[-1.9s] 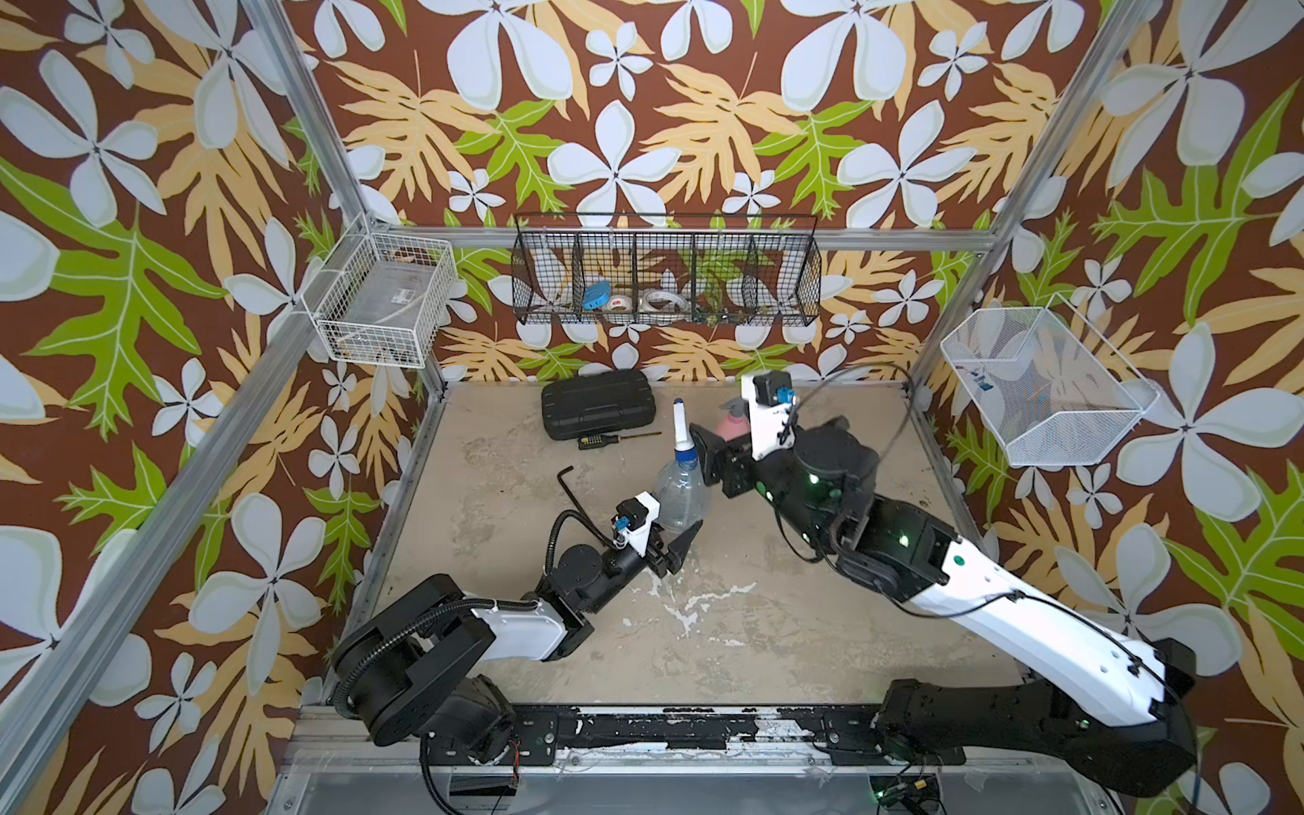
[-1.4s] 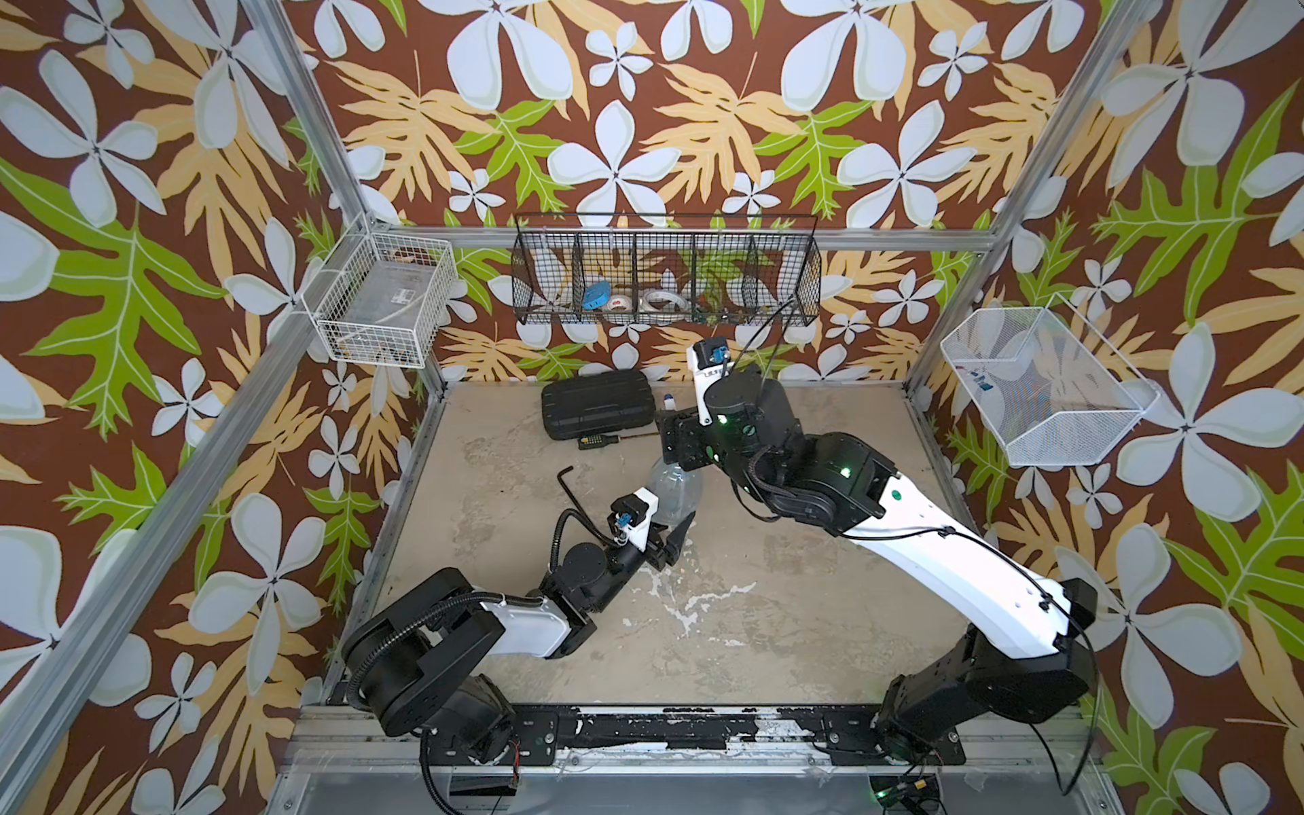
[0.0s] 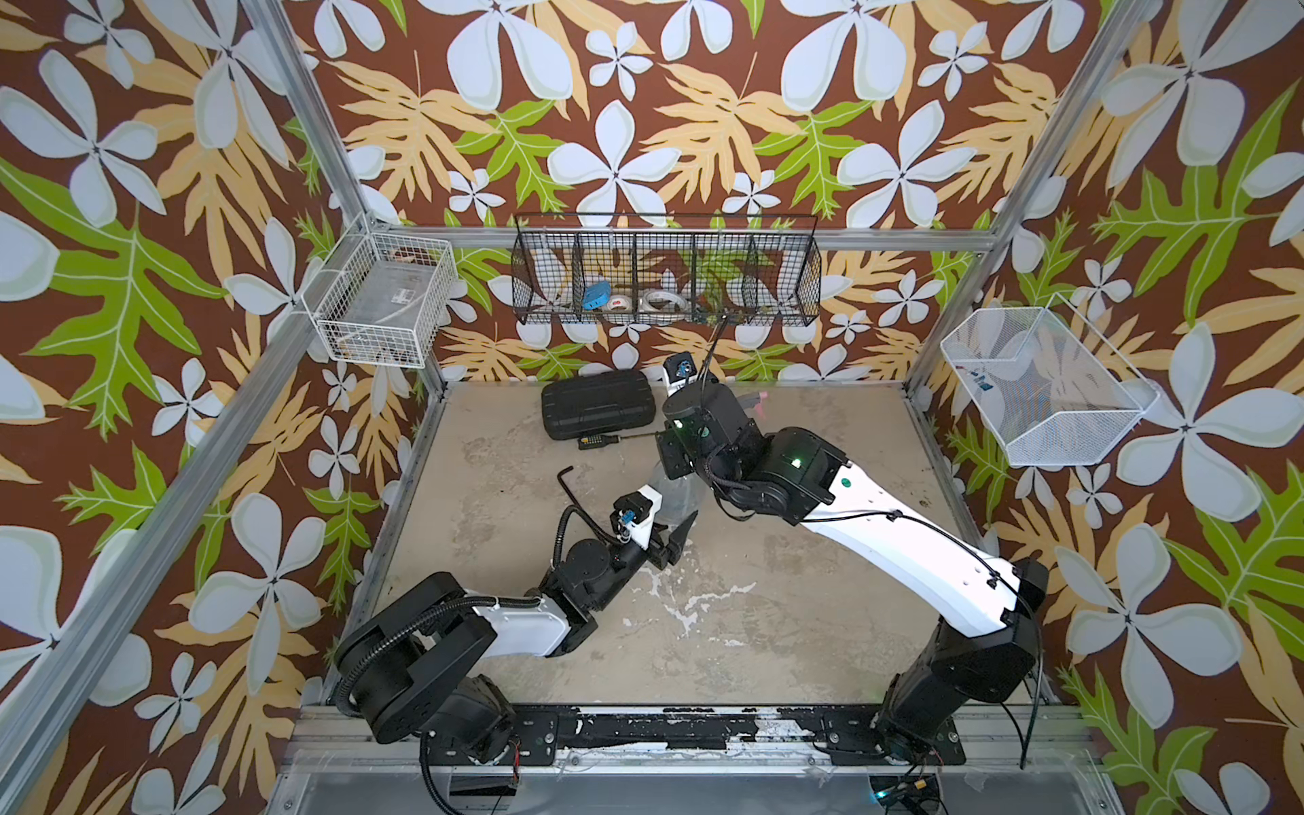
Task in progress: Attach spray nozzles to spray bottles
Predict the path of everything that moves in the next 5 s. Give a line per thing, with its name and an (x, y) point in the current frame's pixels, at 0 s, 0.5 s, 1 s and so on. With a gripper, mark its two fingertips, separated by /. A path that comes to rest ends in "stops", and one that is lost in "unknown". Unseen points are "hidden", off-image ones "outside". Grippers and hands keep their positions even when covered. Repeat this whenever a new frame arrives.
white and blue spray nozzle: (683, 426) (698, 428) (701, 428) (699, 428) (699, 420) (708, 409) (711, 416) (714, 423) (712, 427) (704, 439) (695, 443)
robot's left gripper: (660, 486)/(695, 512) (666, 490)/(700, 518) (678, 498)/(708, 531) (683, 497)/(711, 531) (687, 487)/(715, 521) (678, 468)/(713, 496) (666, 467)/(704, 490) (672, 484)/(709, 507) (673, 490)/(709, 514) stops
robot's right gripper: (670, 423)/(682, 419) (686, 431)/(699, 427) (694, 434)/(706, 428) (691, 435)/(702, 428) (690, 430)/(702, 423) (695, 412)/(708, 409) (693, 419)/(706, 421) (703, 433)/(717, 436) (695, 442)/(715, 443) (692, 437)/(733, 426) (684, 449)/(718, 423)

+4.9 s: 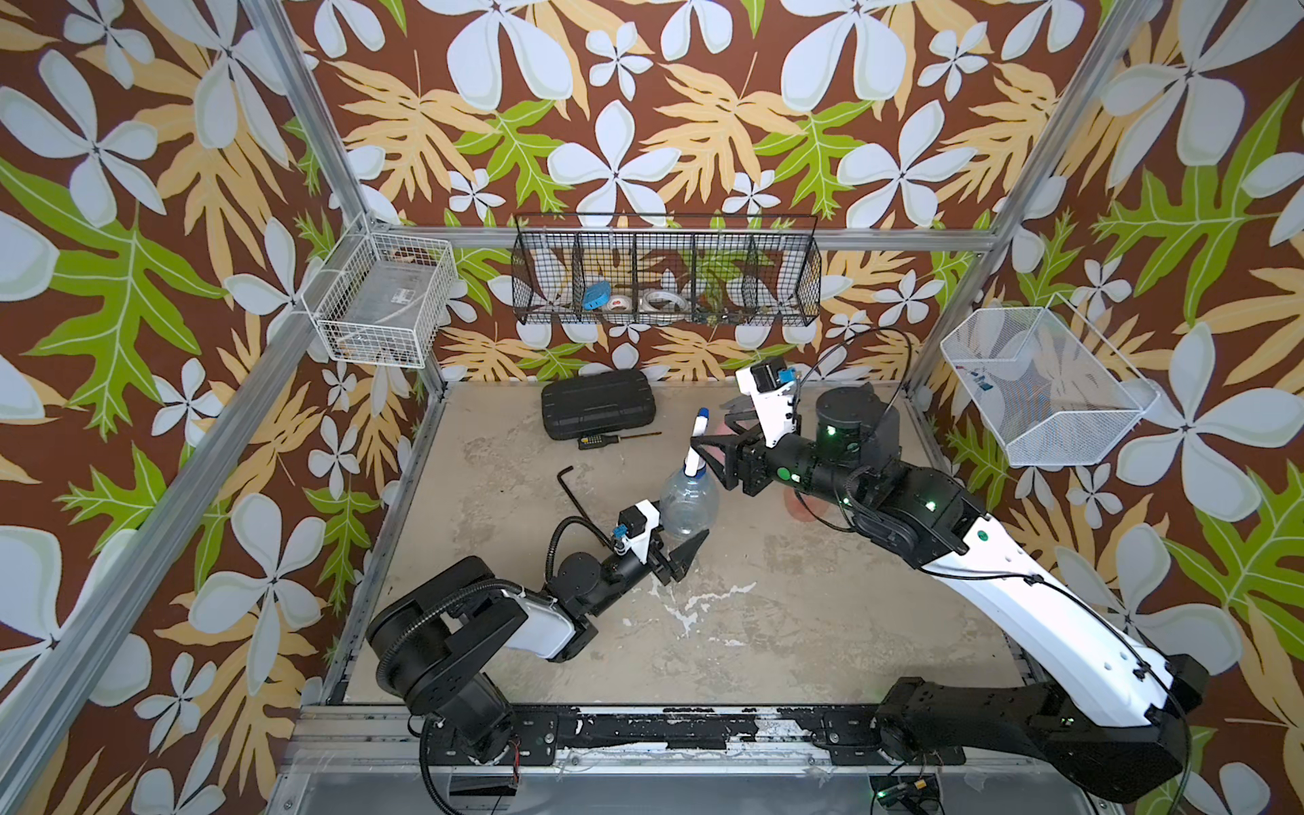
robot's right gripper: (693, 440)/(725, 420) (679, 449)/(713, 410) (663, 441)/(691, 396) (670, 453)/(683, 427) (681, 450)/(692, 428) (690, 438)/(696, 431) (684, 433)/(695, 422) (671, 446)/(689, 426) (662, 437)/(675, 424) (670, 437)/(674, 432) (672, 442)/(679, 433)

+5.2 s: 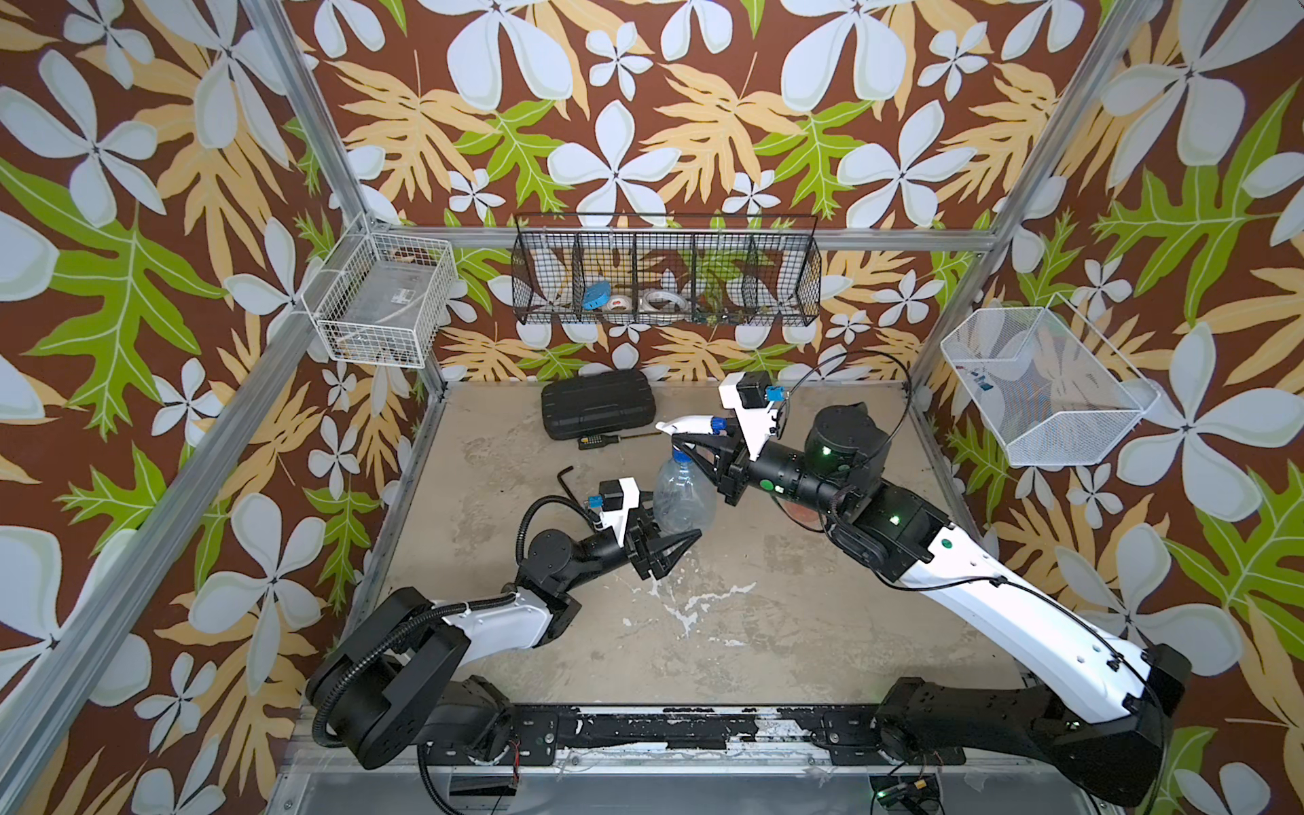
robot's left gripper: (681, 494)/(699, 530) (677, 481)/(700, 514) (664, 462)/(697, 488) (663, 473)/(696, 499) (684, 480)/(710, 513) (690, 488)/(711, 523) (691, 492)/(711, 528) (690, 495)/(710, 531) (681, 490)/(704, 526) (665, 478)/(694, 506) (668, 478)/(697, 508)
robot's right gripper: (674, 439)/(680, 430) (672, 433)/(680, 424) (672, 418)/(682, 415) (677, 430)/(689, 428) (673, 437)/(683, 429) (670, 441)/(679, 432) (675, 444)/(684, 435) (679, 445)/(688, 435) (678, 447)/(687, 438) (689, 431)/(701, 427) (693, 430)/(714, 424)

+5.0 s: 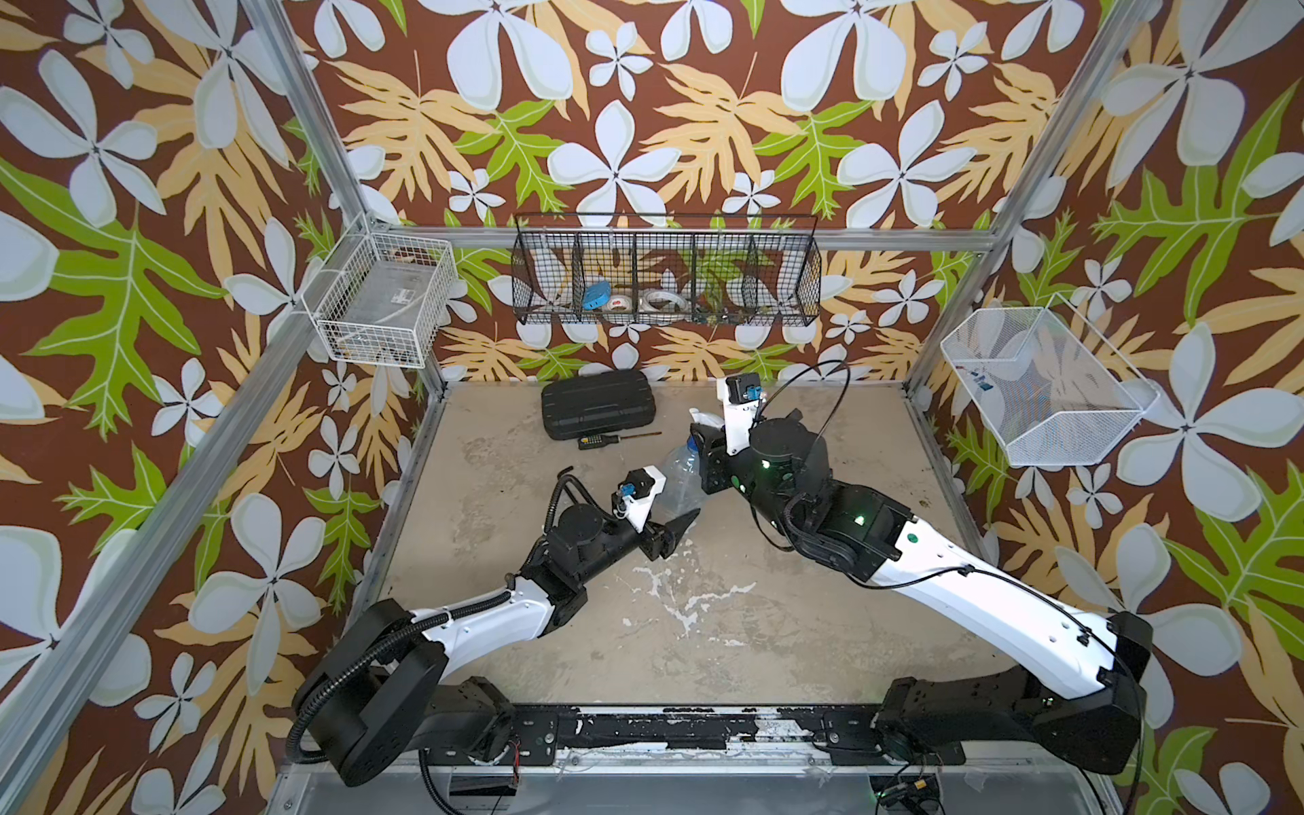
robot's right gripper: (694, 429)/(711, 424) (701, 466)/(737, 443) (738, 436)/(789, 401) (709, 443)/(729, 422) (711, 435)/(714, 431) (698, 425)/(703, 419) (700, 434)/(705, 428) (706, 437)/(712, 431) (702, 446)/(707, 440) (688, 433)/(694, 428) (680, 433)/(688, 431)

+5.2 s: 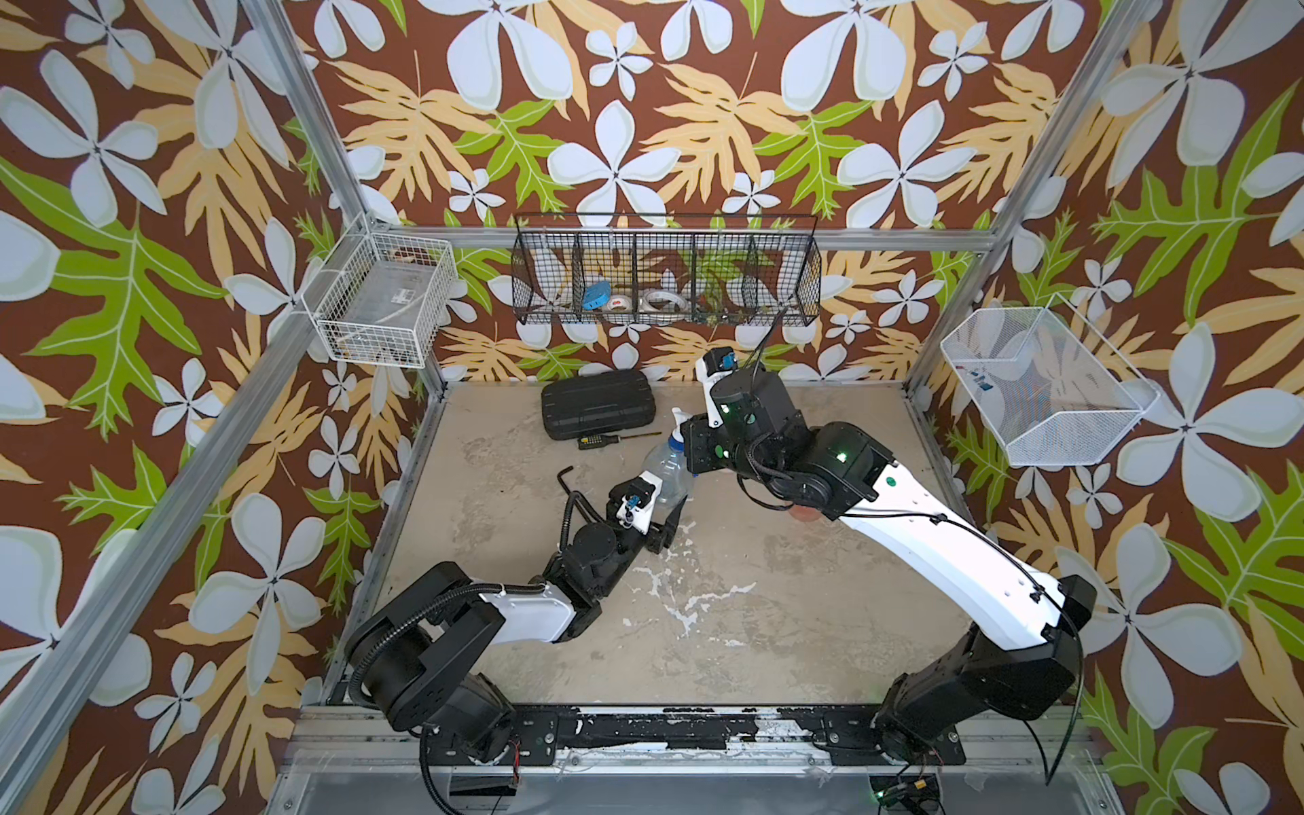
clear plastic spray bottle: (666, 477) (670, 478) (676, 480) (684, 484) (690, 485) (694, 487) (700, 493) (708, 499) (712, 506) (716, 513) (716, 515)
white and blue spray nozzle: (683, 430) (684, 430) (691, 431) (699, 433) (702, 435) (701, 438) (700, 445) (704, 451) stops
robot's left gripper: (651, 473)/(686, 495) (656, 475)/(691, 497) (664, 478)/(698, 501) (675, 479)/(709, 503) (681, 477)/(714, 503) (690, 475)/(722, 503) (698, 476)/(728, 505) (705, 491)/(729, 527) (716, 508)/(733, 547) stops
robot's right gripper: (681, 433)/(689, 432) (683, 429)/(691, 428) (687, 432)/(696, 430) (689, 442)/(706, 437) (688, 448)/(716, 439) (689, 458)/(726, 441) (650, 479)/(681, 461) (725, 462)/(763, 430) (706, 477)/(736, 432) (708, 469)/(715, 456) (706, 466)/(713, 455)

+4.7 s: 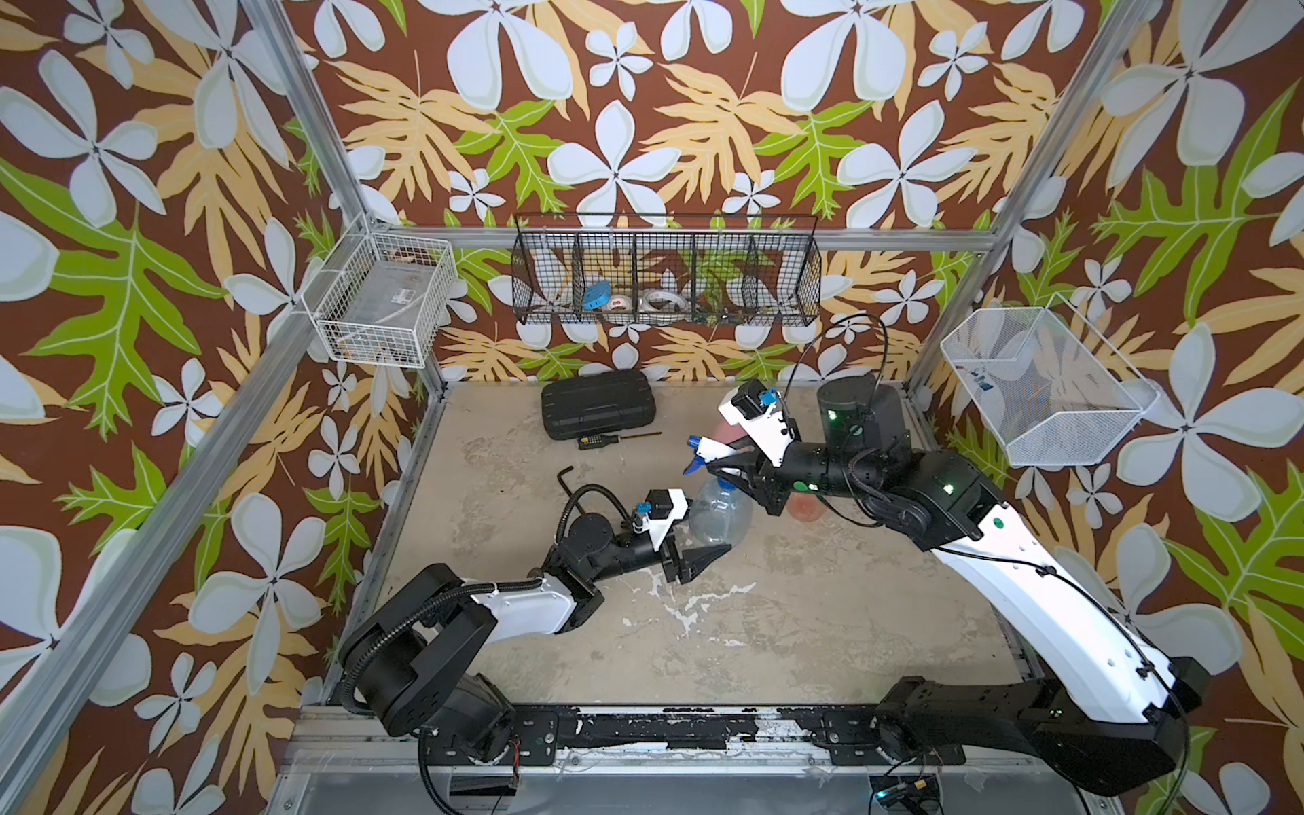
clear plastic spray bottle: (717, 515) (715, 515) (713, 509) (698, 485) (689, 480) (683, 485) (678, 493) stops
white and blue spray nozzle: (711, 458) (709, 454) (707, 448) (709, 420) (705, 418) (692, 423) (687, 430) stops
robot's left gripper: (713, 505)/(729, 545) (710, 503)/(726, 543) (709, 502)/(723, 540) (688, 476)/(713, 506) (680, 469)/(710, 496) (676, 477)/(706, 504) (672, 491)/(702, 515) stops
robot's right gripper: (707, 468)/(714, 456) (707, 465)/(714, 454) (703, 459)/(710, 449) (701, 433)/(712, 429) (694, 428)/(706, 426) (685, 440)/(698, 435) (676, 449)/(689, 445) (680, 453)/(693, 451) (683, 448)/(696, 446) (678, 463)/(705, 456) (682, 474)/(722, 455)

